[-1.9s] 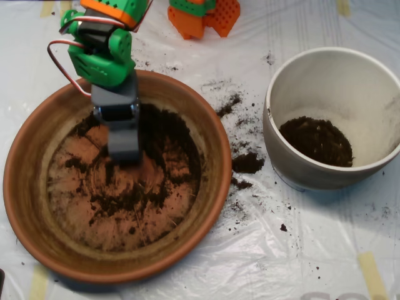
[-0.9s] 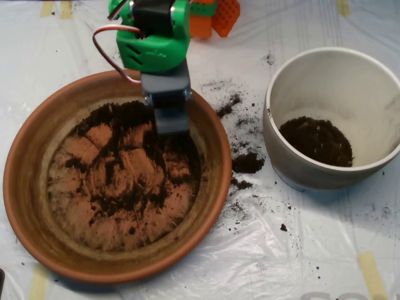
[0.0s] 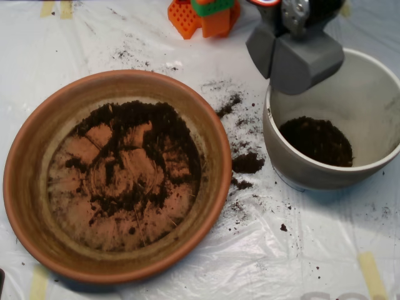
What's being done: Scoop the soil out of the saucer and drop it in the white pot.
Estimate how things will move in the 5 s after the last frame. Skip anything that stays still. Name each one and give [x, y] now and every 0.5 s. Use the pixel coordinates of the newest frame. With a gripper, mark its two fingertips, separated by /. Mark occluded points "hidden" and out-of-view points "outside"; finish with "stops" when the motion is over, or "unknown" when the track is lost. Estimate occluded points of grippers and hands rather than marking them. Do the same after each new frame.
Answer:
gripper: [297, 83]/[297, 83] [325, 90]/[370, 111] [269, 91]/[291, 113] [162, 93]/[158, 124] [155, 113]/[147, 153] [164, 130]/[169, 177] [154, 135]/[177, 177] [142, 138]/[161, 171] [152, 138]/[154, 140] [173, 125]/[173, 125] [190, 123]/[190, 123]

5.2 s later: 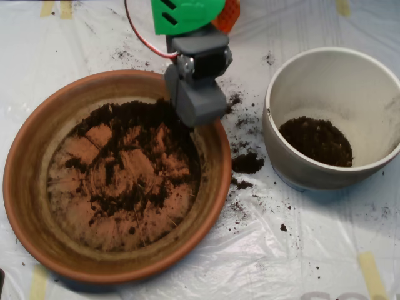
gripper: [198, 117]/[198, 117] [242, 82]/[242, 82] [320, 82]/[325, 83] [314, 91]/[372, 110] [206, 117]/[216, 163] [171, 129]/[172, 179] [152, 134]/[137, 187] [149, 143]/[138, 192] [154, 126]/[144, 167] [218, 93]/[218, 93] [256, 90]/[256, 90]

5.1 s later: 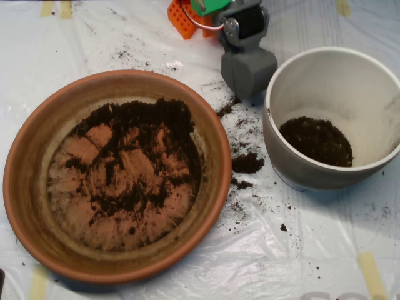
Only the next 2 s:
gripper: [258, 92]/[258, 92] [257, 96]/[257, 96] [247, 100]/[247, 100] [245, 100]/[245, 100] [243, 101]/[243, 101]

